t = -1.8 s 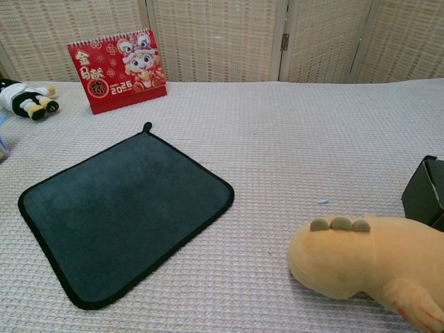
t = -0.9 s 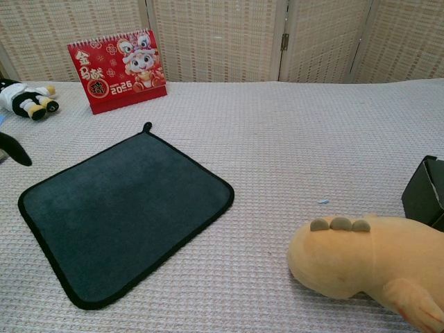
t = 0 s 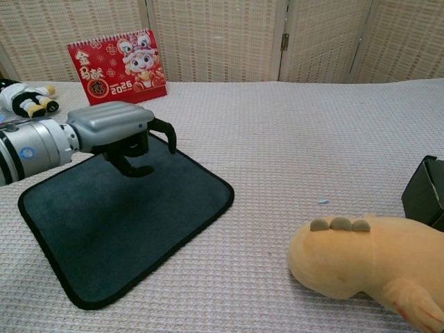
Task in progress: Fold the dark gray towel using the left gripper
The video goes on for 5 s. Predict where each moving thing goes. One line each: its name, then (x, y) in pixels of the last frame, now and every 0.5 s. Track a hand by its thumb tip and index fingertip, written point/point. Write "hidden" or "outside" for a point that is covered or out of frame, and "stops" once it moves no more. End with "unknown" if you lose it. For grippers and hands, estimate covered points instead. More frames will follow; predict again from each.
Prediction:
dark gray and yellow towel: (121, 212) (121, 212) (121, 212) (121, 212) (121, 212) (121, 212) (119, 213) (113, 218) (105, 222) (99, 228) (96, 230)
silver and black robot hand: (153, 169)/(173, 153) (170, 165)/(186, 153) (180, 165)/(193, 156) (182, 169)/(192, 162) (185, 165)/(191, 161) (180, 160)/(184, 157) (163, 161)/(167, 156) (134, 170)/(140, 163) (103, 178)/(110, 170) (79, 198)/(85, 190) (62, 214)/(68, 206)

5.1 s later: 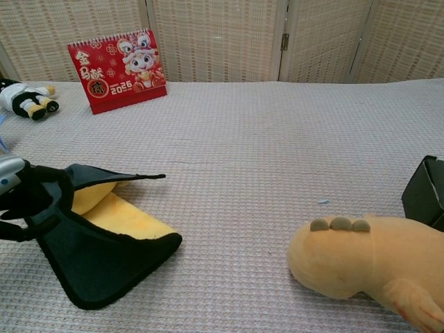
silver and black robot hand: (58, 218)/(65, 210) (51, 236)/(58, 227) (50, 240)/(70, 214) (36, 221)/(64, 184) (55, 199)/(73, 173) (132, 200)/(144, 177) (150, 204)/(160, 184) (136, 206)/(145, 188) (118, 201)/(127, 183) (107, 193)/(112, 185) (74, 176)/(81, 167)

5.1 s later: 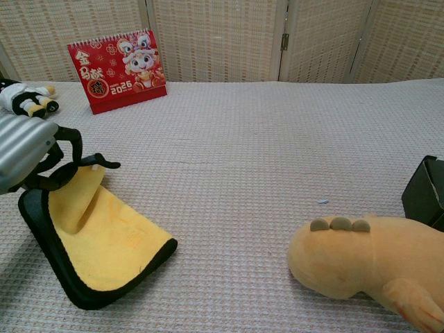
dark gray and yellow towel: (90, 233) (87, 236) (80, 237) (74, 237) (73, 239) stops
silver and black robot hand: (69, 174)/(76, 165) (46, 182)/(52, 174) (24, 190)/(31, 181) (6, 196)/(11, 183) (1, 186)/(8, 166) (35, 169)/(46, 146) (68, 178)/(79, 159) (56, 192)/(68, 173) (60, 197)/(76, 167) (58, 181)/(75, 142) (56, 165)/(72, 124)

